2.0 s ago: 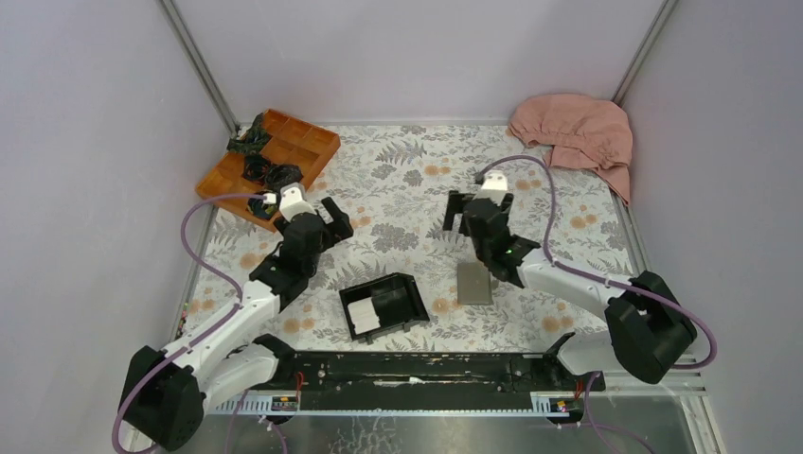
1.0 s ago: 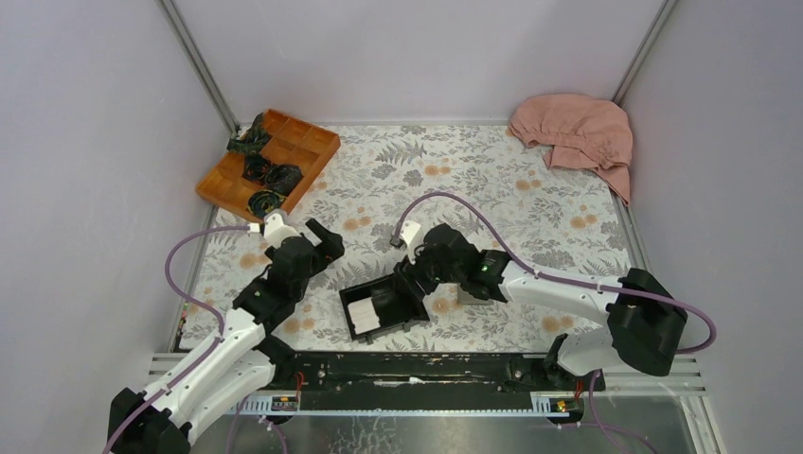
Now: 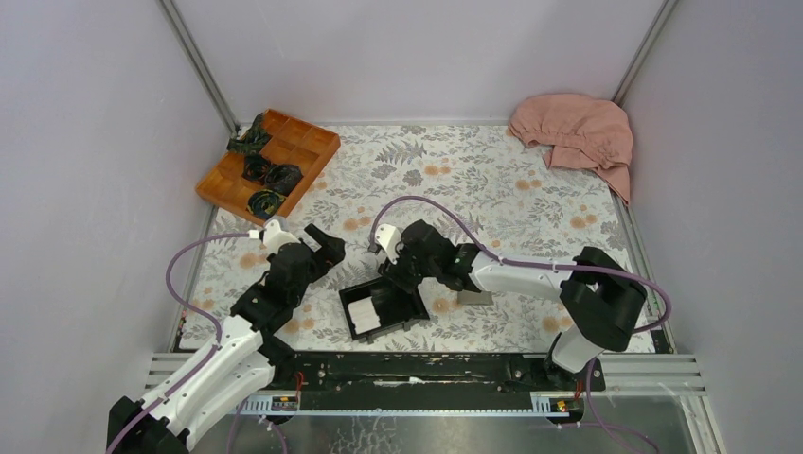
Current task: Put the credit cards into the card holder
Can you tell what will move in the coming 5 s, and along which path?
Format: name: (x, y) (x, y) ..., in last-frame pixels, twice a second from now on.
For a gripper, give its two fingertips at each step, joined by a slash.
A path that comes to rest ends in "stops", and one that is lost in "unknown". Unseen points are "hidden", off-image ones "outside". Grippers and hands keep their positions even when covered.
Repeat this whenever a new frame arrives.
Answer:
black open card box: (384, 306) (383, 305) (363, 289) (381, 263) (409, 227) (435, 204) stops
robot's left gripper: (317, 257)/(342, 240) (318, 260)/(343, 243) (318, 260)/(343, 243) (316, 259)/(340, 241) (319, 263)/(344, 246) (328, 265)/(355, 250) (336, 266)/(364, 253) (349, 262)/(376, 253) (368, 265)/(397, 263) (379, 265)/(409, 266) (380, 265)/(410, 266)
robot's right gripper: (391, 280)/(398, 261) (388, 282)/(394, 267) (390, 275)/(391, 271) (405, 256)/(408, 253) (439, 227)/(442, 225) (460, 212)/(464, 210) (452, 199)/(469, 195) (432, 168)/(445, 165) (429, 181)/(449, 176) (430, 183)/(447, 180) (430, 183)/(441, 182)

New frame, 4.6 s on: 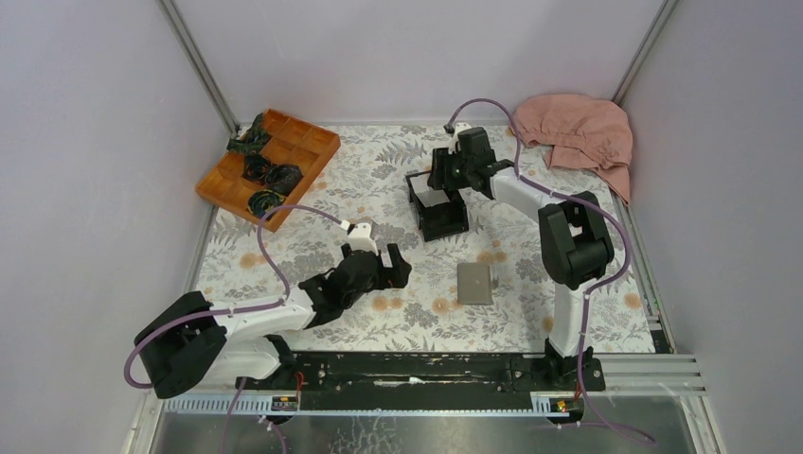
black credit card: hidden hidden hidden hidden (447, 173) (454, 176) (481, 188) (501, 191) (504, 197) (501, 201) (498, 205)
robot's left gripper: (380, 265)/(410, 265) (380, 265)/(410, 266) (380, 265)/(410, 265) (380, 265)/(410, 266) (381, 265)/(411, 266) (385, 267)/(415, 270) (431, 276)/(460, 290) (475, 283)/(503, 302) (466, 277)/(495, 290) (452, 274)/(483, 278) (429, 268)/(458, 258)
robot's right gripper: (429, 182)/(446, 180) (431, 182)/(440, 182) (433, 181)/(439, 181) (433, 179)/(438, 178) (444, 175)/(444, 175) (451, 174)/(451, 174) (485, 184)/(485, 184) (511, 185)/(511, 185) (512, 190)/(512, 190) (510, 194)/(510, 194) (504, 201)/(504, 201)

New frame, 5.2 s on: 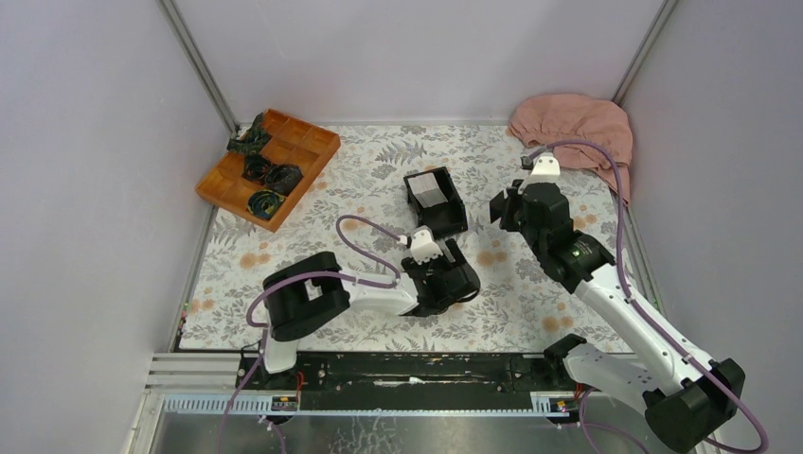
black credit card: (497, 207) (487, 223) (473, 242) (454, 266) (438, 283) (430, 289) (423, 288) (420, 281) (422, 268) stops
robot's left gripper: (428, 267)/(456, 255) (419, 272)/(445, 254) (412, 270)/(442, 258) (413, 267)/(439, 283) (416, 259)/(435, 283) (419, 270)/(428, 285) (426, 283)/(428, 287) (425, 279)/(425, 279) (421, 255)/(421, 255) stops
robot's right gripper: (504, 202)/(504, 202) (502, 214)/(502, 214) (484, 235)/(484, 235) (460, 258)/(460, 258) (446, 272)/(446, 272) (438, 278)/(438, 278) (431, 275)/(431, 275) (431, 269)/(437, 265) (437, 269)/(447, 264) (432, 265)/(440, 261) (429, 260)/(433, 258)

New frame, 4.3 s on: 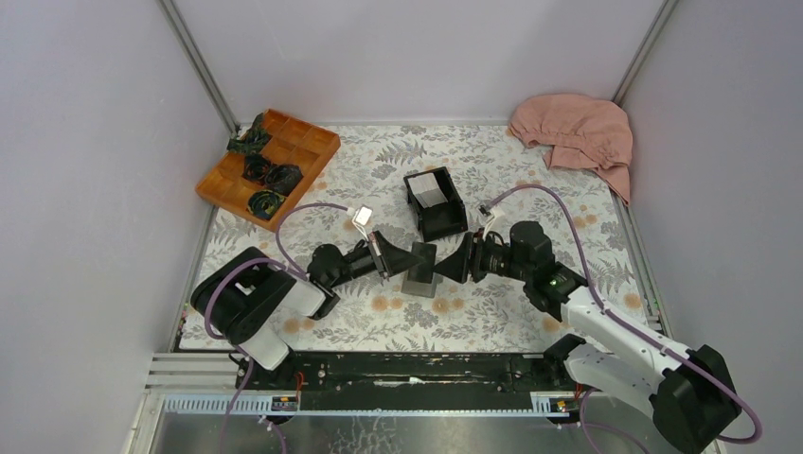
black credit card: (423, 262) (425, 263) (427, 265) (429, 266) (431, 267) (433, 268) (435, 270) (437, 271) (439, 272) stops
robot's left gripper: (424, 253)/(424, 253) (426, 251)/(426, 251) (427, 251)/(427, 251) (401, 256)/(410, 251) (395, 257)/(412, 254) (398, 266)/(410, 266) (399, 269)/(410, 269) (404, 270)/(413, 271) stops
robot's right gripper: (434, 267)/(443, 263) (431, 262)/(437, 259) (430, 259)/(430, 259) (437, 261)/(437, 261) (437, 267)/(437, 267) (445, 268)/(445, 268) (446, 267)/(446, 267) (450, 270)/(450, 270) stops

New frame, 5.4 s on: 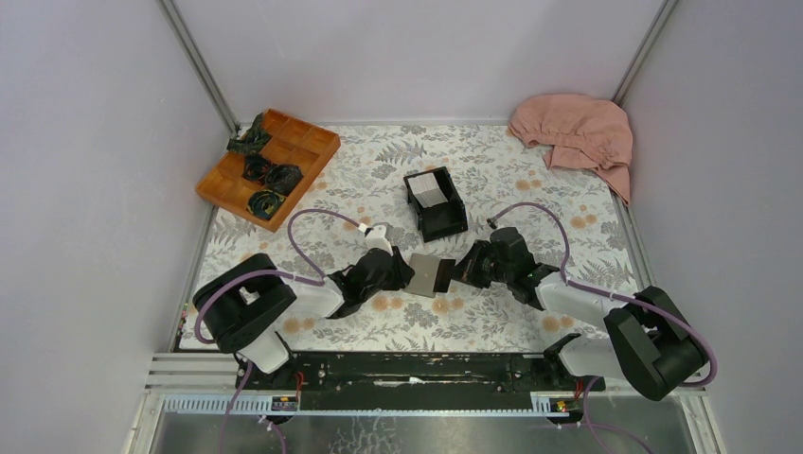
black credit card: (444, 276) (443, 277) (442, 278) (442, 278) (441, 279) (439, 280) (437, 281) (433, 280) (427, 277) (420, 278) (419, 276)
robot's left gripper: (408, 271)/(413, 270) (408, 271)/(413, 270) (408, 271)/(411, 271) (408, 271)/(410, 271) (409, 274)/(411, 274) (410, 278)/(411, 278) (412, 279)/(413, 279) (413, 281)/(414, 280) (406, 291)/(417, 288) (401, 293)/(409, 288) (400, 280)/(407, 274)
robot's right gripper: (448, 273)/(448, 273) (446, 276)/(446, 276) (444, 277)/(444, 277) (442, 277)/(442, 277) (443, 276)/(443, 276) (440, 277)/(440, 277) (437, 279)/(437, 279) (435, 278)/(435, 278) (431, 276)/(431, 276) (420, 280)/(420, 280) (417, 281)/(417, 281)

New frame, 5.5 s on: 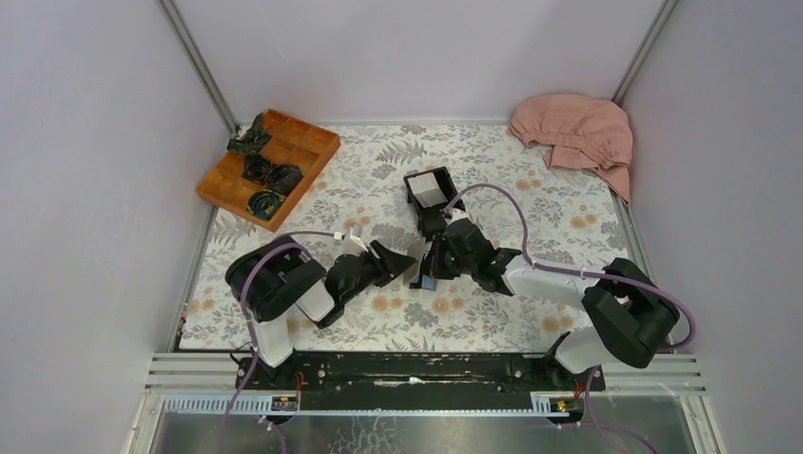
grey card holder with blue lining: (420, 267) (415, 264) (408, 268) (399, 277) (390, 283) (384, 286) (379, 288) (374, 288) (368, 290) stops
black credit card: (419, 272) (413, 257) (402, 255) (394, 259) (385, 263) (381, 265) (379, 267) (375, 266) (372, 270) (370, 273) (378, 281)
robot's left gripper: (407, 262)/(414, 256) (395, 265)/(404, 257) (386, 272)/(397, 264) (380, 269)/(393, 262) (371, 275)/(386, 268) (367, 278)/(382, 271) (361, 283)/(377, 278) (356, 283)/(375, 277) (352, 281)/(371, 275) (336, 276)/(344, 271) (333, 293)/(333, 293)
robot's right gripper: (418, 269)/(418, 269) (412, 253)/(412, 253) (402, 255)/(402, 255) (395, 258)/(395, 258) (387, 261)/(387, 261) (384, 263)/(384, 263) (381, 265)/(381, 265) (378, 265)/(378, 265) (377, 271)/(377, 271) (373, 270)/(373, 270) (380, 277)/(380, 277)

